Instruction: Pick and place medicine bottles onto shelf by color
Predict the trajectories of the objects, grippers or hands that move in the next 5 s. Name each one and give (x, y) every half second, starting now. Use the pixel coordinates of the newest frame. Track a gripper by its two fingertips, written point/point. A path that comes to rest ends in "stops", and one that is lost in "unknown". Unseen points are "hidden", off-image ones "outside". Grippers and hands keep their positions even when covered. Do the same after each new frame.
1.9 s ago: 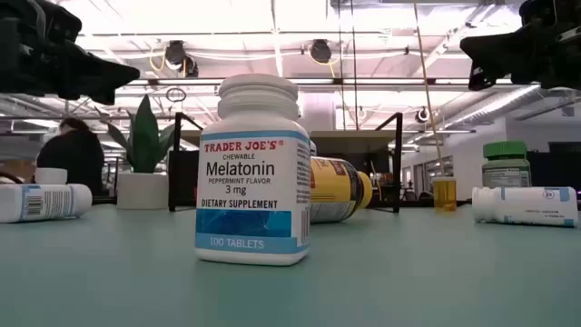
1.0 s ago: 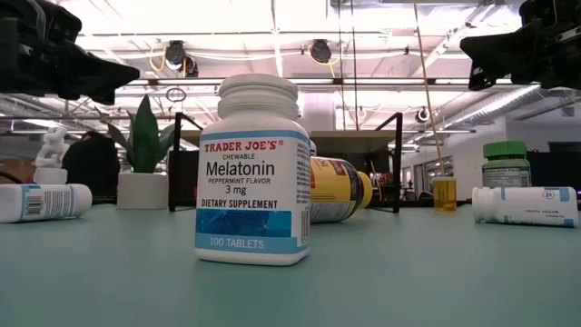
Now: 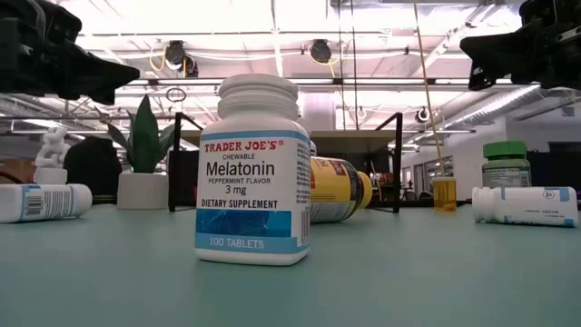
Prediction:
robot's left gripper: (139, 73)/(137, 72) (139, 73)/(137, 72) (139, 73)/(137, 72) (139, 73)/(137, 72) (139, 47)/(137, 46) (155, 88)/(155, 87) (166, 105)/(166, 97) (187, 97)/(186, 88) (248, 99)/(250, 93) (290, 109)/(300, 103) (292, 135)/(303, 128)
robot's right gripper: (462, 54)/(462, 54) (462, 54)/(462, 54) (462, 54)/(462, 54) (463, 41)/(463, 41) (447, 52)/(445, 55) (431, 63)/(427, 75) (420, 75)/(422, 88) (414, 81)/(416, 95) stops

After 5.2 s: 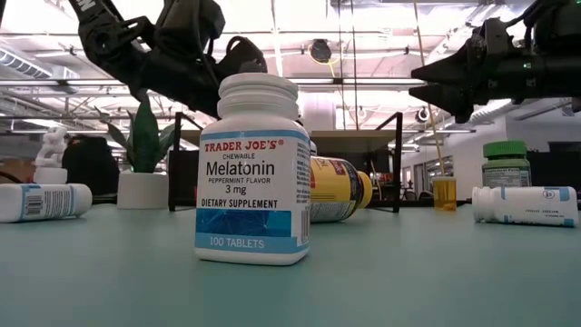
small white bottle with dark label: (296, 175) (282, 130) (268, 85) (239, 69) (227, 108) (231, 111) hidden hidden hidden hidden hidden
robot's left gripper: (293, 133)/(304, 126) (296, 130)/(304, 123) (265, 66)/(271, 52) (241, 50)/(247, 45) (230, 92)/(235, 88) (232, 97)/(238, 93) (225, 92)/(234, 87) (203, 50)/(210, 39) (187, 48)/(181, 26) (252, 73)/(247, 47) (299, 140)/(307, 107)

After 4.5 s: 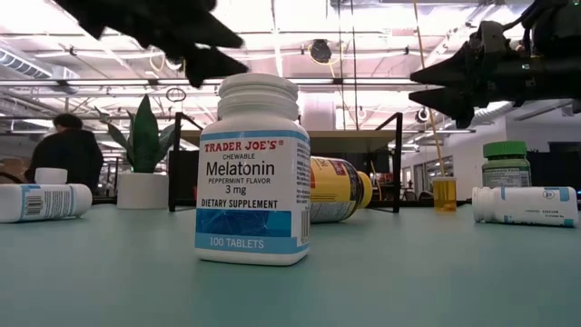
yellow fish oil bottle: (323, 190) (325, 189) (327, 189) (324, 183) (310, 137) (279, 21) (270, 25) (287, 31) (299, 36) (308, 59) (316, 82)
robot's left gripper: (252, 73)/(247, 47) (299, 140)/(307, 107) (301, 199)/(317, 178) (295, 206)/(308, 200) (293, 150)/(312, 147) (259, 36)/(283, 34) (256, 41)/(283, 38) (277, 56)/(306, 47) (287, 57)/(317, 45) (296, 66)/(319, 54) (282, 45)/(302, 28)
robot's right gripper: (413, 86)/(412, 102) (414, 86)/(412, 103) (415, 96)/(413, 113) (415, 96)/(413, 113) (423, 27)/(415, 49) outside outside/(323, 21) (307, 2)/(301, 53) (299, 4)/(294, 46) (299, 35)/(295, 62) (317, 104)/(319, 108)

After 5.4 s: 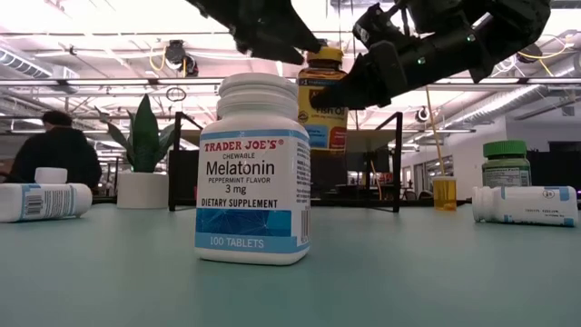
yellow fish oil bottle: (323, 100) (323, 100) (294, 87) (266, 74) (237, 61) (227, 85) (221, 101) stops
robot's left gripper: (307, 61)/(321, 49) (325, 66)/(340, 59) (329, 58)/(340, 51) (298, 48)/(308, 42) (243, 36)/(252, 33) (226, 77)/(236, 75) (222, 86)/(233, 82) (223, 89)/(234, 84) (222, 87)/(235, 83) (205, 67)/(221, 59) (177, 57)/(179, 44)
robot's right gripper: (313, 102)/(315, 106) (314, 97)/(313, 104) (310, 87)/(311, 101) (318, 34)/(323, 62) (347, 31)/(347, 61) (349, 31)/(348, 62) (349, 30)/(348, 63) (349, 30)/(348, 63) (349, 33)/(348, 65) (349, 36)/(348, 67) (348, 35)/(347, 61)

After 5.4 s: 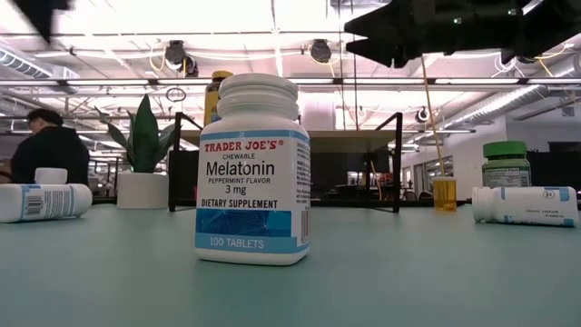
clear bottle with green and orange label: hidden hidden hidden hidden hidden hidden hidden hidden hidden (104, 108) (209, 73)
robot's left gripper: (41, 48)/(32, 29) outside outside outside outside outside outside outside outside (105, 88)/(99, 59) (214, 68)/(205, 42)
robot's right gripper: (343, 26)/(346, 45) (346, 21)/(341, 43) (347, 22)/(341, 43) (347, 21)/(341, 43) (347, 25)/(341, 47) (347, 27)/(341, 49) (347, 28)/(341, 50) (347, 29)/(341, 51) (344, 13)/(327, 47) (296, 39)/(275, 90) (262, 73)/(257, 117)

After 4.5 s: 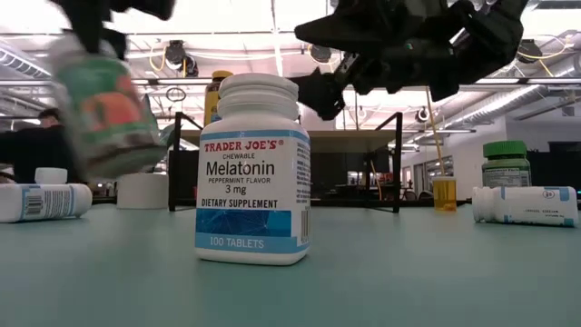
clear bottle with green and orange label: (104, 108) (209, 73) (243, 58) (283, 46) (339, 20) (339, 20) (338, 15) (332, 16) (324, 21) (293, 53) (223, 89)
robot's left gripper: (105, 88)/(99, 59) (214, 68)/(205, 42) (236, 53)/(225, 27) (256, 46)/(249, 14) outside outside outside outside outside (292, 28)/(298, 16) (232, 62)/(240, 58)
robot's right gripper: (296, 39)/(275, 90) (262, 73)/(257, 117) (263, 79)/(258, 114) (276, 85)/(279, 101) (342, 27)/(338, 48) (328, 39)/(325, 56) (328, 30)/(325, 48) (316, 39)/(315, 55) (315, 41)/(315, 58) (318, 80)/(334, 90) (321, 80)/(337, 91)

